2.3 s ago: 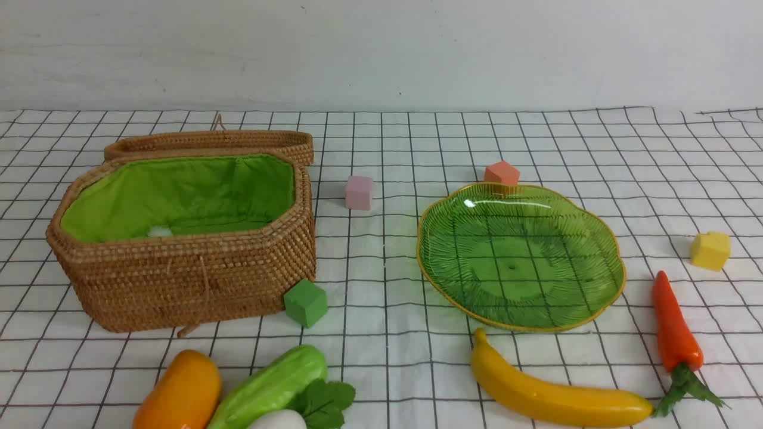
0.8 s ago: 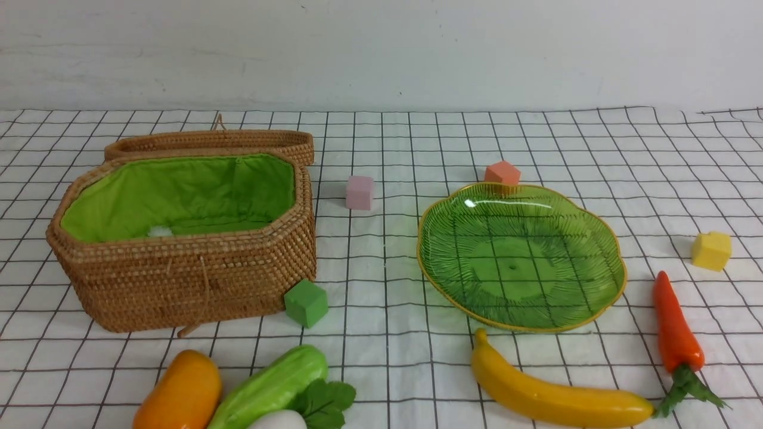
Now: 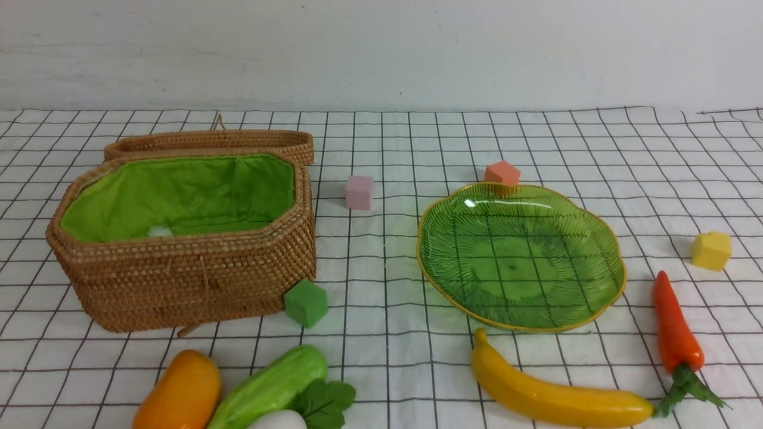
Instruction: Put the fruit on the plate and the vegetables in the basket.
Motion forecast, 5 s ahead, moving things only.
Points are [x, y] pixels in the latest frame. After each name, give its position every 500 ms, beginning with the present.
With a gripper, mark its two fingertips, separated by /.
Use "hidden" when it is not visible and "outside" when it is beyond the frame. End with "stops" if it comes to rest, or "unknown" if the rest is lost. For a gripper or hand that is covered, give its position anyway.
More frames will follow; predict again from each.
orange carrot: [678, 336] [678, 336] [689, 269] [531, 239] [373, 209] [215, 179] stops
yellow banana: [552, 392] [552, 392] [552, 392] [552, 392] [552, 392] [552, 392] [552, 392] [555, 379] [545, 285] [512, 205] [494, 257]
robot's right gripper: outside [650, 311]/[712, 317] [660, 274]/[698, 277] [355, 15]/[388, 11] [189, 162]/[230, 144] [321, 108]/[364, 66] [573, 360]/[615, 309] [533, 425]/[546, 387] [494, 252]/[503, 221] [469, 227]/[489, 221] [467, 228]/[510, 219]

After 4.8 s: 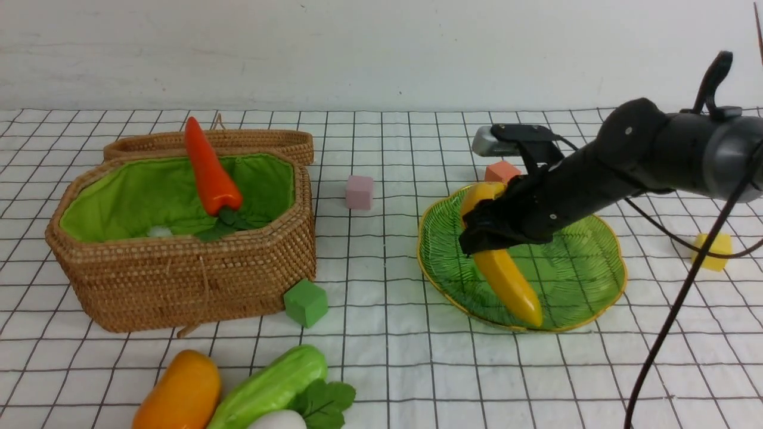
yellow banana: [496, 255] [490, 261] [484, 266] [480, 269] stops
dark purple mangosteen: hidden hidden hidden hidden hidden [553, 227] [528, 235] [504, 243] [504, 252] stops
robot's right gripper: [462, 247]/[489, 243] [566, 212]/[617, 205] outside outside [547, 395]/[599, 389] [513, 225]/[557, 230] [526, 218]/[574, 230] [733, 160]/[751, 158] outside outside outside

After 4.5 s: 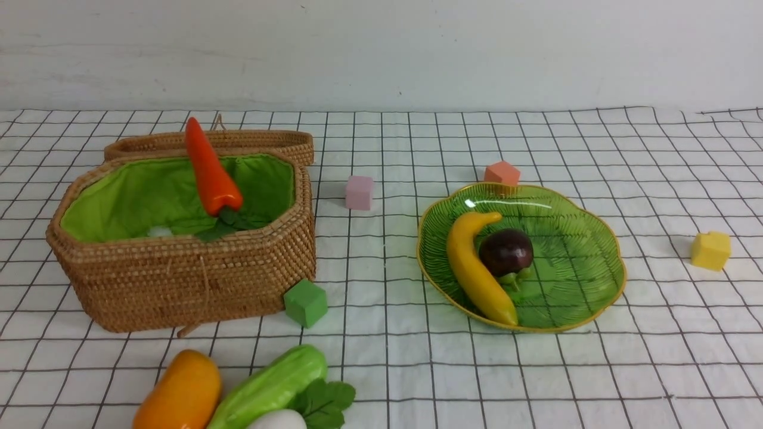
white radish with leaves: [281, 424] [281, 424] [281, 424] [281, 424] [281, 424] [281, 424] [281, 424] [281, 424] [281, 424] [190, 221] [97, 144]
robot's left gripper: outside outside outside outside outside outside [61, 318]/[97, 320] [204, 426]/outside outside [125, 162]/[183, 178] [89, 163]/[140, 163]

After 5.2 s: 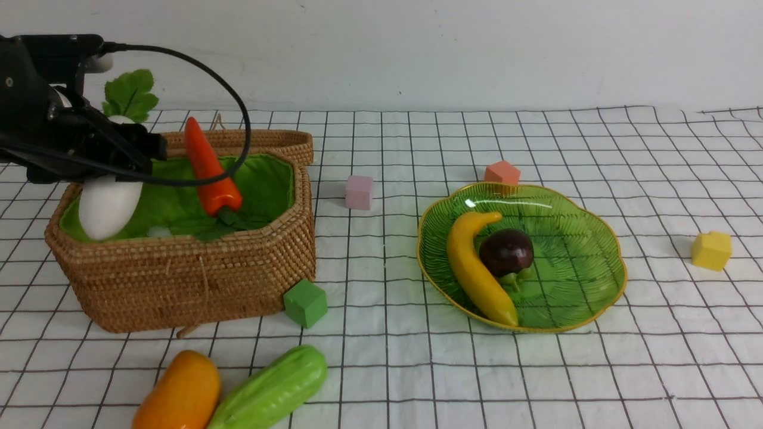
orange carrot: [215, 179] [215, 180] [216, 182] [209, 168] [188, 135] [193, 176] hidden hidden hidden hidden hidden
white radish with leaves: [116, 167] [140, 185] [165, 203] [180, 213] [180, 213] [179, 216] [184, 214] hidden hidden [187, 213] [185, 215]
green cucumber: [267, 393] [267, 393] [267, 393] [267, 393] [267, 393] [267, 393] [267, 393] [267, 393] [273, 394] [275, 258] [243, 223]
robot's left gripper: [97, 172]/[149, 172] [108, 152]/[176, 143] [191, 189]/[242, 170] [210, 184]/[235, 174] [162, 116]/[190, 99] [173, 191]/[191, 166] [100, 149]/[163, 115] [228, 283]/[280, 300] [273, 369]/[320, 402] [287, 242]/[324, 263] [173, 104]/[207, 132]

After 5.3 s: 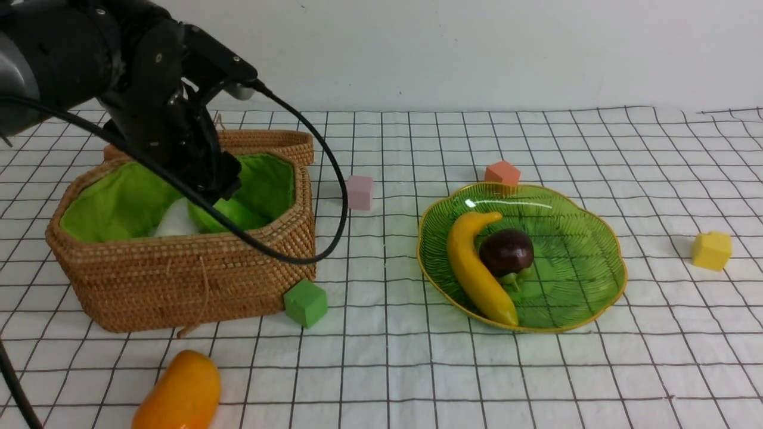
orange mango: [178, 398] [178, 398] [181, 399] [317, 311] [493, 231] [567, 250] [577, 271] stops
robot's left gripper: [162, 152]/[214, 192] [83, 281]/[154, 302] [157, 420]/[218, 427] [284, 354]/[333, 364] [515, 230]/[565, 235] [535, 221]/[599, 232] [430, 61]/[467, 68] [28, 353]/[28, 353] outside outside outside

